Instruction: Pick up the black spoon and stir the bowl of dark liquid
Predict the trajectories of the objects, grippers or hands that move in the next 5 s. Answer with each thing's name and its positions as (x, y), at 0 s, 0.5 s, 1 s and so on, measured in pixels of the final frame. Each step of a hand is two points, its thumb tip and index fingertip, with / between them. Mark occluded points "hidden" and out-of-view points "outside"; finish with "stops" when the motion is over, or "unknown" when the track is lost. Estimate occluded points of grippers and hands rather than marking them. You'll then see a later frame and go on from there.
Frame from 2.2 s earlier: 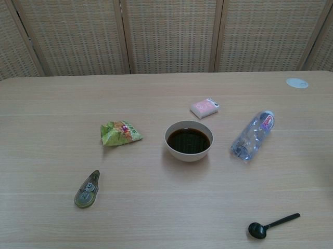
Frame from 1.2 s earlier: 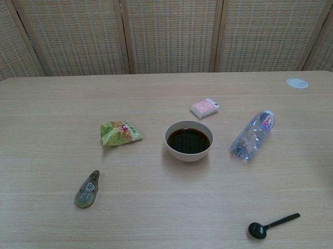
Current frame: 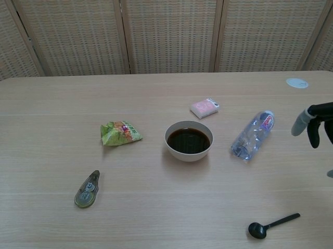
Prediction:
black spoon: (271, 226) (271, 226) (271, 226) (271, 226) (271, 226) (271, 226) (271, 226) (271, 226) (271, 227) (274, 226) (275, 218)
five-fingered robot hand: (328, 174)/(294, 134) (305, 184)/(284, 159) (296, 195)/(285, 182) (298, 203)/(289, 196) (299, 211)/(291, 203) (297, 215)/(290, 207) (296, 217)/(289, 210) (294, 220)/(288, 214) (292, 221)/(287, 216) (290, 214)/(286, 211) (286, 202)/(284, 201)

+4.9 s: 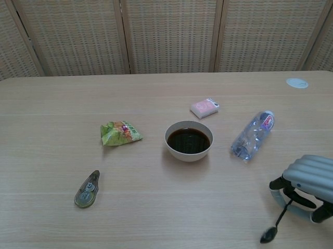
black spoon: (276, 224) (270, 195) (252, 139) (226, 109) (210, 108) (198, 109) (195, 125) (194, 137) (198, 139) (192, 139) (187, 141)
five-fingered robot hand: (288, 207)/(285, 207) (280, 178)/(277, 179) (263, 123)/(260, 124) (238, 92)/(235, 93) (220, 89)/(217, 90) (207, 89)/(204, 90) (199, 106)/(196, 106) (196, 117)/(193, 118) (200, 119)/(197, 119) (194, 119)/(191, 120) (188, 122)/(185, 123)

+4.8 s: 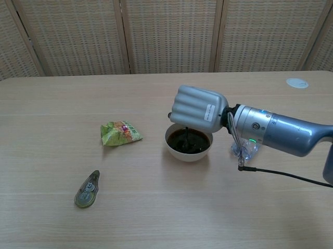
black spoon: (186, 141) (187, 143) (189, 138) (181, 136) (188, 138) (200, 137) (196, 135) (190, 140) (195, 140) (196, 135) (189, 140)
five-fingered robot hand: (188, 121)/(185, 121) (188, 124)/(186, 125) (191, 118)/(188, 119) (183, 116)/(181, 117) (190, 118)/(187, 119) (202, 117)/(200, 118) (197, 116)/(194, 116) (191, 121)/(189, 121) (197, 120)/(194, 121) (199, 115)/(196, 116) (191, 120)/(188, 120)

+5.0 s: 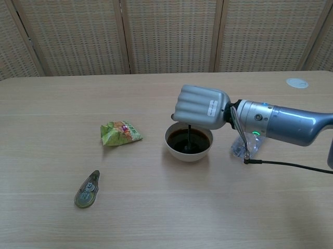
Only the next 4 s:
black spoon: (189, 140) (196, 141) (196, 134) (195, 130) (190, 133) stops
five-fingered robot hand: (191, 120)/(188, 120) (201, 123)/(198, 124) (203, 118)/(192, 113) (207, 114)/(188, 104) (215, 95)/(191, 75) (230, 95)/(212, 69) (275, 103)/(257, 65) (302, 107)/(284, 63) outside

